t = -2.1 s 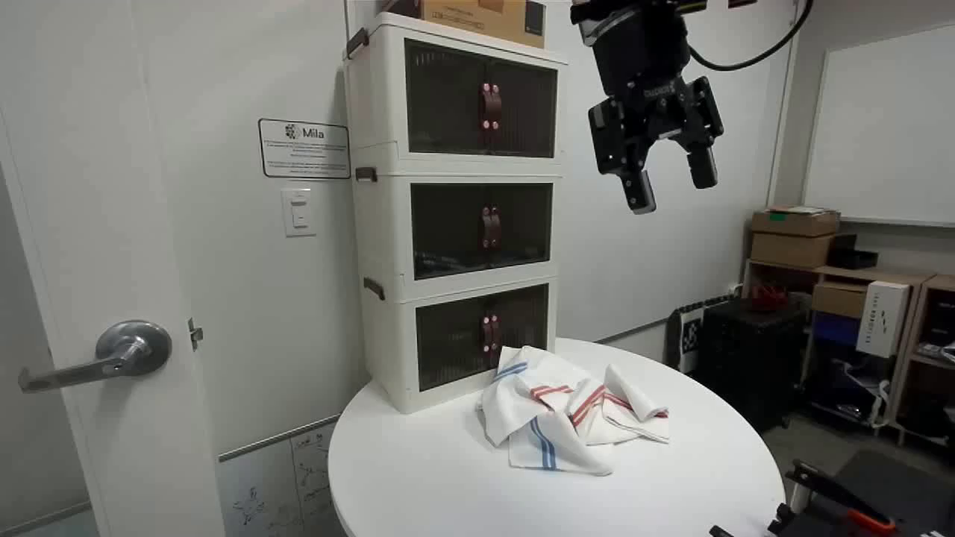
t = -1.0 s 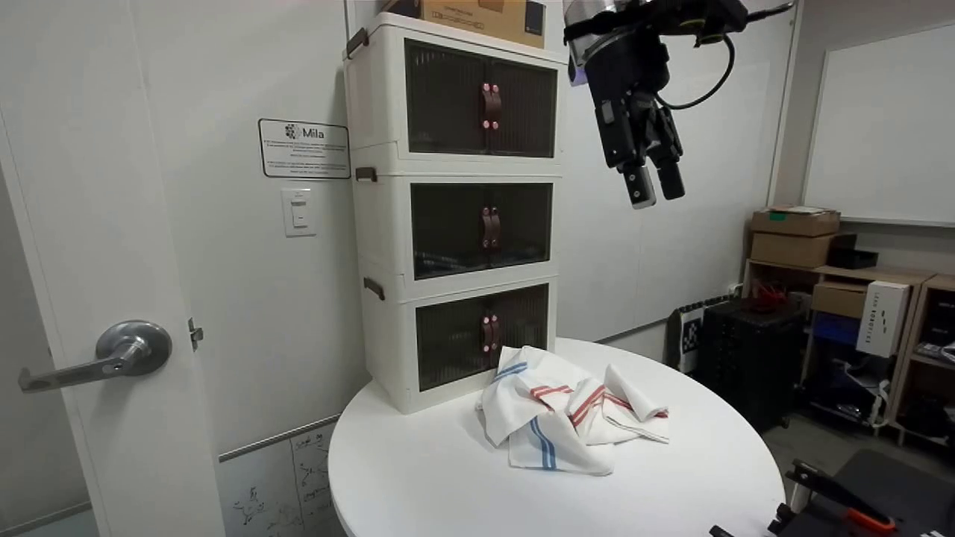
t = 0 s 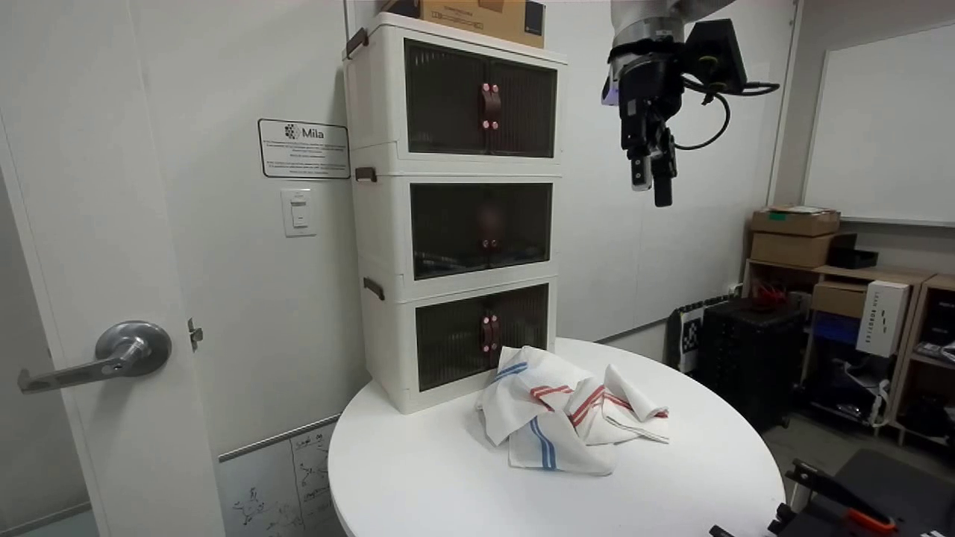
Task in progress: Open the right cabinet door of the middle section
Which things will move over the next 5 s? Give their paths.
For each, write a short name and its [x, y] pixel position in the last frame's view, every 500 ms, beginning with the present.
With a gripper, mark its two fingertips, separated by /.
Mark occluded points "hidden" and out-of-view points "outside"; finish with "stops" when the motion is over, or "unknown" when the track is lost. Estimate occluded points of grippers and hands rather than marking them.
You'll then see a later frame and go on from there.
gripper: [664, 207]/[643, 194] [666, 228]/[661, 214] [644, 231]/[638, 211] [631, 214]/[623, 193] [632, 207]/[624, 186] [632, 209]/[624, 187] [607, 212]/[598, 196] [583, 212]/[572, 194] [564, 214]/[556, 196] [546, 216]/[538, 200] [528, 222]/[519, 210]

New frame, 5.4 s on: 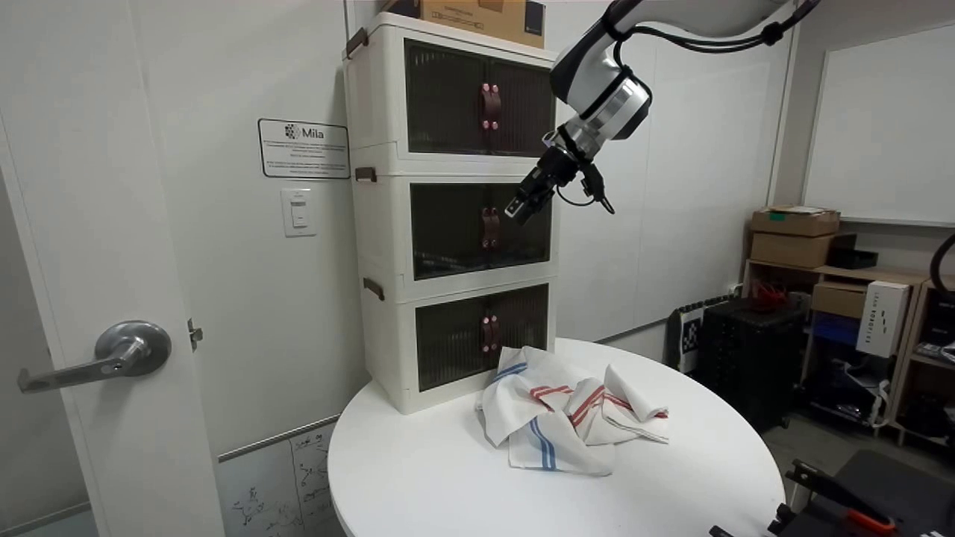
gripper: [520, 225]/[510, 218] [518, 224]/[507, 217] [504, 218]/[493, 211] [500, 220]/[489, 214] [506, 227]/[495, 221] [497, 234]/[489, 228] [498, 233]/[495, 231] [501, 234]/[501, 234] [515, 236]/[515, 236] [520, 235]/[521, 233] [525, 228]/[523, 224]

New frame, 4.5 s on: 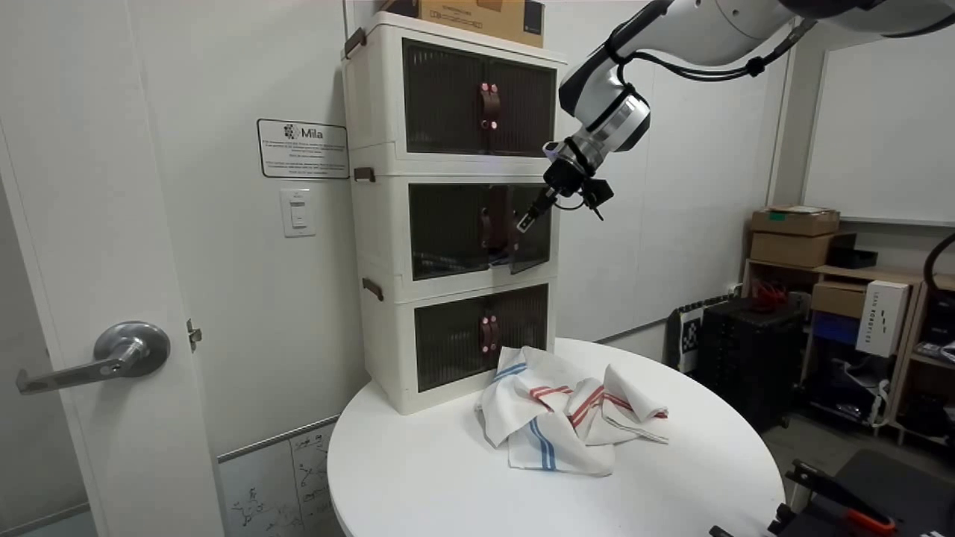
gripper: [520, 235]/[521, 233] [526, 227]/[523, 224] [544, 212]/[531, 211] [567, 195]/[545, 199] [560, 191]/[536, 192] [546, 190]/[513, 189] [541, 190]/[501, 190] [549, 188]/[509, 189] [549, 194]/[511, 196] [570, 189]/[532, 192] [593, 179]/[554, 184]

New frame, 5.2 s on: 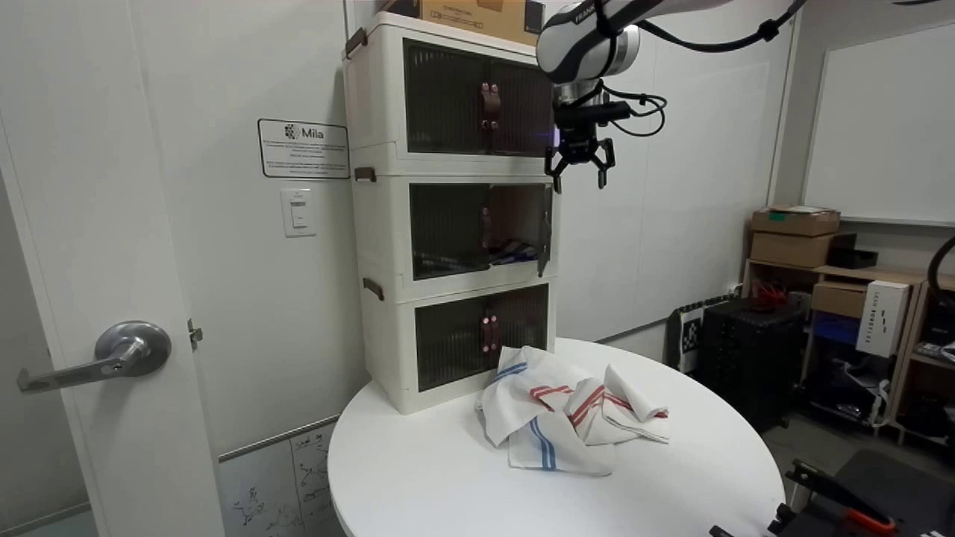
translucent cabinet door with brown handle: [545, 228] [545, 228] [545, 228] [545, 228] [545, 228] [545, 228] [545, 228] [545, 228] [550, 228] [566, 228] [576, 227]
gripper: [601, 188]/[562, 193] [610, 178]/[575, 183] [604, 145]/[573, 145] [561, 170]/[526, 171] [545, 198]/[505, 202] [541, 191]/[500, 194] [557, 191]/[517, 196] [572, 194]/[533, 199] [587, 200]/[549, 206] [611, 187]/[573, 194] [624, 188]/[590, 196]

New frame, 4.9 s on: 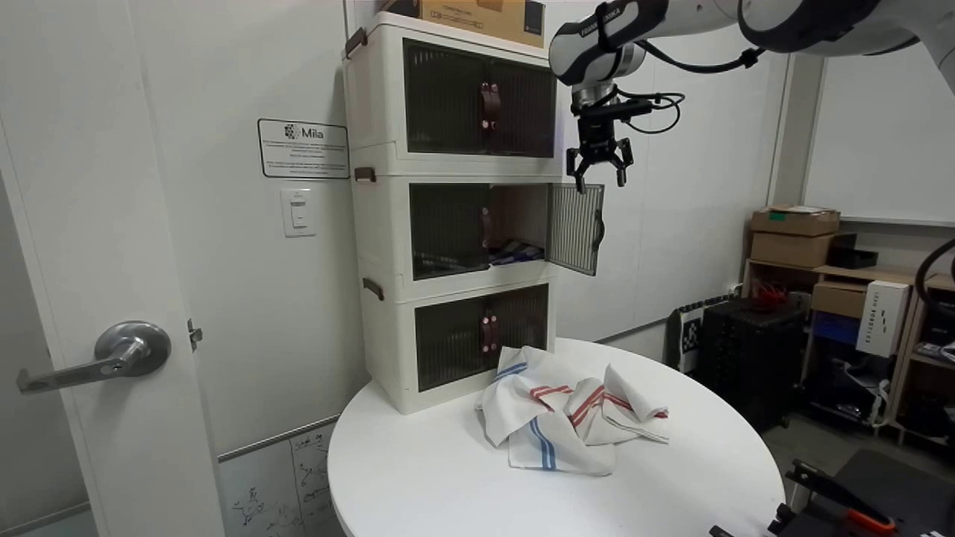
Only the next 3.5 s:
gripper: [622, 186]/[586, 194] [633, 199]/[606, 208] [639, 184]/[625, 191] [648, 161]/[643, 162] [651, 137]/[647, 133] [622, 137]/[615, 134] [601, 152]/[584, 151] [592, 177]/[562, 181]

